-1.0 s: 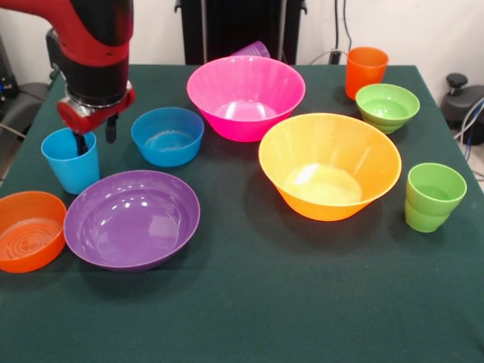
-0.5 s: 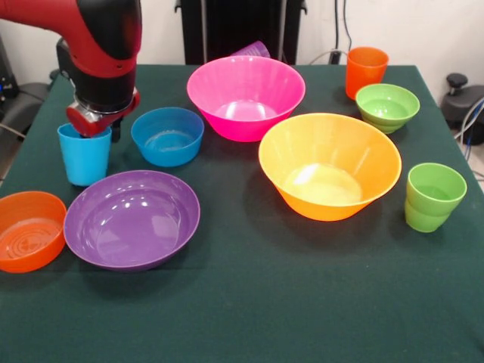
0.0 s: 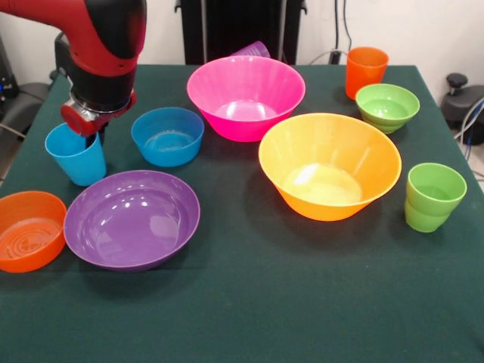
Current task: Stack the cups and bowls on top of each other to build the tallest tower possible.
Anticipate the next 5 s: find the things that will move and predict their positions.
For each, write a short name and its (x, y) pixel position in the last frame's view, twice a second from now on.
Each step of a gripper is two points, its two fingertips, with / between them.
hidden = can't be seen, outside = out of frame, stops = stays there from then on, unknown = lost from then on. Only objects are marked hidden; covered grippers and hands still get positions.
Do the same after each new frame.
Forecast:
blue plastic cup: (78, 153) (71, 147) (68, 134) (84, 124) (119, 127) (179, 128) (252, 124) (314, 123) (337, 107) (295, 73) (240, 49)
gripper: (98, 146)/(98, 146) (90, 141)/(90, 141) (88, 127)/(88, 127) (107, 116)/(107, 116) (138, 122)/(138, 122) (190, 114)/(190, 114) (239, 115)/(239, 115) (292, 134)/(292, 134) (309, 125)/(309, 125) (265, 93)/(265, 93) (210, 69)/(210, 69)

